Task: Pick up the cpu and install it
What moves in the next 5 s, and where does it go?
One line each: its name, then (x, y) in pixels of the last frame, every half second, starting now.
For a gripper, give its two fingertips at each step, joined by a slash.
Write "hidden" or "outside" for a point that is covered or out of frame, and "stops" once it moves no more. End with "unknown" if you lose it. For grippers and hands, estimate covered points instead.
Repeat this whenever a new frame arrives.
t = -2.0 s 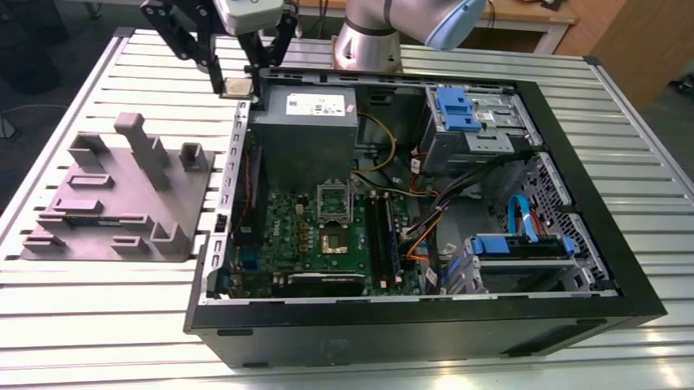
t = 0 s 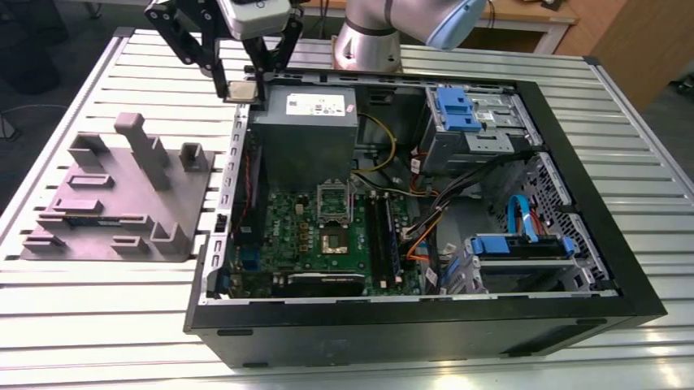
square silver CPU: (242, 91) (245, 92) (247, 92) (248, 92) (250, 92) (251, 92) (253, 92) (256, 92) stops
gripper: (263, 100)/(229, 98) (266, 100)/(232, 98) (268, 100)/(234, 98) (269, 100)/(235, 98) (270, 100)/(236, 98) (272, 100)/(238, 98) (274, 100)/(240, 98) (275, 100)/(241, 98) stops

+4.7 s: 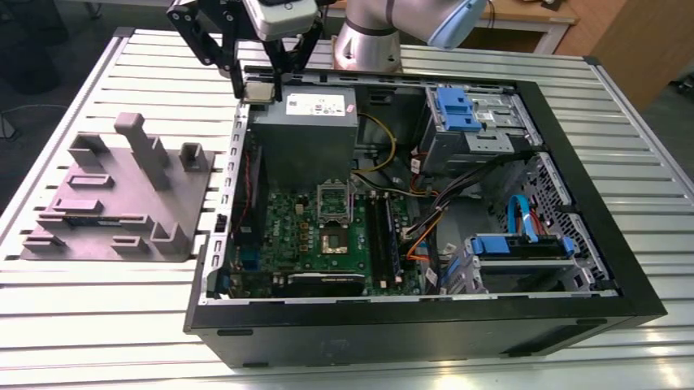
square silver CPU: (259, 92) (260, 92) (261, 92) (262, 92) (264, 92) (266, 92) (267, 92) (268, 93) stops
gripper: (279, 100)/(245, 99) (281, 100)/(247, 99) (282, 100)/(248, 99) (282, 100)/(248, 99) (284, 100)/(250, 99) (285, 100)/(251, 99) (287, 100)/(253, 99) (288, 100)/(255, 99) stops

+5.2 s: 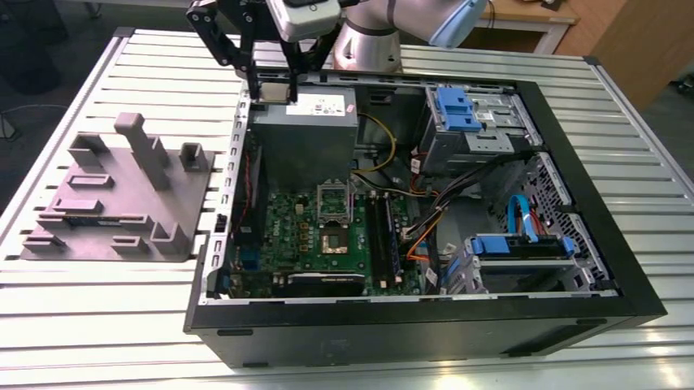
square silver CPU: (274, 93) (276, 93) (280, 93) (283, 93) (285, 93) (287, 94) (290, 94) (292, 94) stops
gripper: (294, 100)/(260, 99) (296, 100)/(262, 99) (300, 100)/(266, 99) (303, 100)/(270, 99) (306, 100)/(273, 99) (309, 100)/(275, 99) (310, 100)/(277, 99) (312, 100)/(279, 99) stops

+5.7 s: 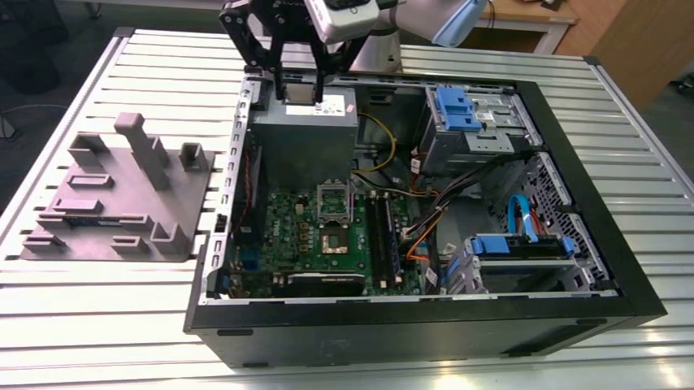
square silver CPU: (299, 94) (305, 95) (311, 95) (317, 95) (319, 98) (321, 102) (333, 103) (345, 104) (357, 105) stops
gripper: (319, 100)/(285, 99) (323, 100)/(289, 99) (329, 101)/(295, 99) (336, 101)/(303, 100) (338, 106)/(304, 105) (341, 109)/(308, 107) (354, 109)/(321, 108) (366, 109)/(332, 108) (375, 110)/(341, 109) (375, 111)/(342, 110) (376, 116)/(342, 115)

